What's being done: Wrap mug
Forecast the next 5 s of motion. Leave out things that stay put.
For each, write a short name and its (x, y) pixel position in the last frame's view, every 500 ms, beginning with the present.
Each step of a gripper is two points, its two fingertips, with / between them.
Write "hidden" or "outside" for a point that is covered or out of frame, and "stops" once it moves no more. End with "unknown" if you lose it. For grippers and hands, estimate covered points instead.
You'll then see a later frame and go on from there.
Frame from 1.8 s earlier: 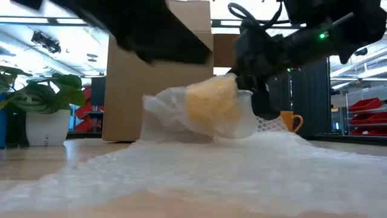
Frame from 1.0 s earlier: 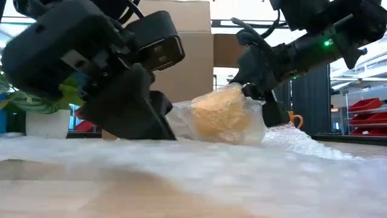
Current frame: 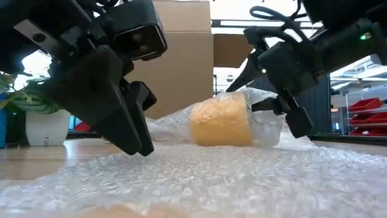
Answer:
yellow-orange mug: (221, 120) (218, 121) (217, 121) (215, 121) (211, 121) (190, 117) (182, 119) (179, 121) (177, 120) (184, 118) (196, 105)
bubble wrap sheet: (215, 165) (212, 163) (209, 162) (207, 162) (203, 163) (198, 161) (192, 164) (189, 167) (190, 168) (189, 168) (185, 162)
left gripper: (132, 154)/(147, 156) (110, 163)/(129, 160) (93, 162)/(113, 159) (82, 163)/(103, 159) (80, 163)/(101, 159) (81, 155)/(99, 152) (114, 126)/(124, 123) (141, 116)/(146, 113) (147, 141)/(153, 138) (126, 120)/(132, 116) (127, 148)/(133, 142)
right gripper: (226, 91)/(251, 108) (237, 82)/(253, 102) (254, 37)/(257, 55) (255, 71)/(260, 76) (247, 88)/(256, 99) (224, 88)/(233, 98) (220, 92)/(228, 103) (212, 94)/(220, 107) (190, 90)/(198, 106) (200, 89)/(202, 101) (216, 78)/(213, 95)

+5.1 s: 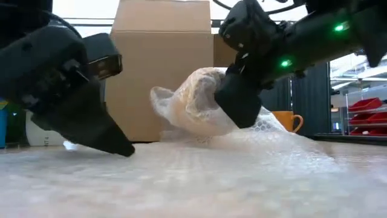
yellow-orange mug: (198, 102) (198, 107) (193, 111) (188, 115) (183, 119) (181, 119) (180, 119) (186, 120) (190, 119) (185, 117) (172, 117)
bubble wrap sheet: (184, 160) (142, 144) (146, 150) (150, 156) (154, 162) (167, 160) (161, 158) (187, 148) (210, 135) (208, 135) (203, 138)
left gripper: (128, 156)/(134, 150) (82, 150)/(90, 148) (74, 149)/(82, 147) (67, 149)/(75, 147) (59, 148)/(68, 147) (130, 51)/(137, 48) (174, 58)/(180, 55) (175, 104)/(181, 99) (156, 126)/(162, 120) (140, 122)/(146, 116) (97, 57)/(103, 58)
right gripper: (219, 76)/(215, 94) (215, 68)/(225, 84) (211, 75)/(220, 88) (206, 81)/(214, 93) (201, 87)/(209, 98) (195, 87)/(209, 106) (189, 75)/(204, 101) (211, 27)/(220, 39) (236, 27)/(242, 32) (219, 70)/(225, 83) (207, 79)/(210, 100)

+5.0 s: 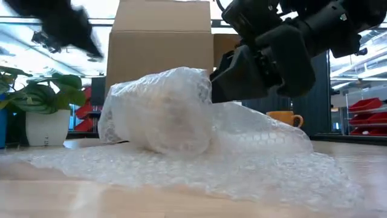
yellow-orange mug: (172, 117) (169, 120) (166, 124) (166, 123) (170, 121) (184, 117) (164, 118) (130, 110) (133, 124) (134, 124) (135, 120)
bubble wrap sheet: (203, 138) (203, 140) (227, 133) (216, 133) (208, 124) (209, 113) (181, 113) (139, 115) (133, 121) (145, 120) (146, 114)
left gripper: (97, 57)/(103, 58) (149, 78)/(155, 75) (122, 100)/(134, 93) (118, 118)/(127, 110) (129, 142)/(137, 134) (157, 153)/(165, 147) (145, 89)/(153, 81) (117, 30)/(125, 20) (115, 78)/(123, 68) (94, 94)/(105, 88) (102, 66)/(109, 58)
right gripper: (207, 79)/(210, 100) (195, 91)/(201, 102) (214, 62)/(220, 66) (230, 76)/(228, 87) (221, 76)/(222, 89) (198, 70)/(201, 80) (193, 69)/(198, 82) (195, 64)/(204, 79) (192, 61)/(209, 88) (207, 67)/(223, 88) (209, 54)/(220, 82)

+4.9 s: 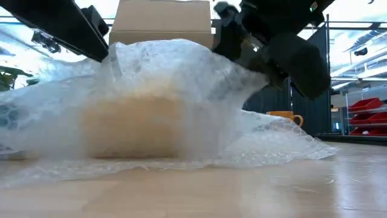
yellow-orange mug: (134, 121) (136, 116) (138, 114) (131, 112) (125, 111) (125, 83) (149, 68) (186, 78) hidden hidden hidden
bubble wrap sheet: (145, 114) (151, 116) (142, 120) (158, 129) (175, 137) (190, 130) (196, 114) (216, 110) (181, 86) (131, 57) (99, 42)
left gripper: (102, 62)/(109, 53) (103, 81)/(112, 76) (104, 86)/(115, 80) (105, 79)/(115, 73) (105, 72)/(115, 66) (92, 51)/(101, 44) (99, 50)/(108, 42) (63, 52)/(71, 48) (72, 45)/(77, 40) (96, 36)/(97, 28) (97, 80)/(105, 72)
right gripper: (212, 53)/(221, 82) (196, 54)/(218, 82) (189, 52)/(209, 83) (181, 52)/(196, 79) (173, 52)/(183, 74) (171, 29)/(179, 46) (187, 4)/(195, 17) (229, 5)/(238, 20) outside outside outside

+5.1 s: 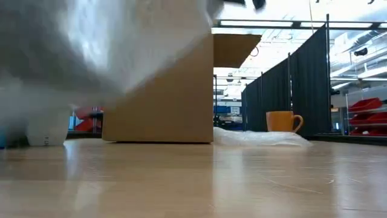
yellow-orange mug: hidden hidden (197, 118) (171, 116) (164, 120) (168, 125) (172, 124) (174, 123) (174, 121) (175, 117) (183, 113)
bubble wrap sheet: (94, 39) (143, 79) (192, 119) (197, 138) (179, 138) (197, 138) (212, 135) (223, 130) (215, 124) (199, 111) (212, 89)
left gripper: (97, 91)/(106, 84) (85, 107)/(99, 101) (74, 124)/(92, 119) (82, 33)/(92, 25) (146, 67)/(153, 62) (137, 98)/(144, 91) (126, 114)/(136, 104) (132, 131)/(141, 117) (138, 146)/(146, 133) (143, 153)/(151, 144) (156, 155)/(163, 147)
right gripper: outside outside (230, 70)/(239, 88) (200, 74)/(213, 90) (185, 73)/(205, 93) (186, 57)/(198, 94) (203, 21)/(210, 50) (230, 44)/(238, 74) (234, 73)/(242, 97) (209, 74)/(215, 86) (194, 55)/(205, 65)

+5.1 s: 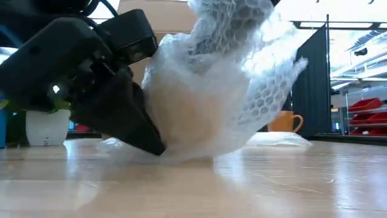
yellow-orange mug: (184, 112) (185, 110) (186, 108) (185, 107) (213, 110) (233, 111) (254, 112) (249, 111) (242, 111) (236, 113) (231, 114)
bubble wrap sheet: (215, 85) (207, 89) (200, 94) (197, 94) (233, 91) (251, 95) (269, 100) (263, 97) (259, 97) (252, 99) (245, 102)
left gripper: (158, 156)/(166, 147) (165, 130)/(171, 123) (171, 105)/(177, 99) (140, 124)/(146, 117) (180, 149)/(188, 144) (186, 101)/(193, 95) (191, 53)/(197, 47) (223, 51)/(229, 46) (247, 47)/(252, 41) (234, 62)/(239, 56) (221, 76)/(226, 71)
right gripper: (190, 51)/(203, 61) (197, 54)/(208, 62) (203, 58)/(213, 63) (203, 58)/(213, 63) (212, 56)/(223, 61) (231, 58)/(243, 62) (251, 61)/(263, 63) (245, 59)/(257, 61) (245, 56)/(257, 58) (243, 52)/(255, 54) (241, 48)/(253, 51)

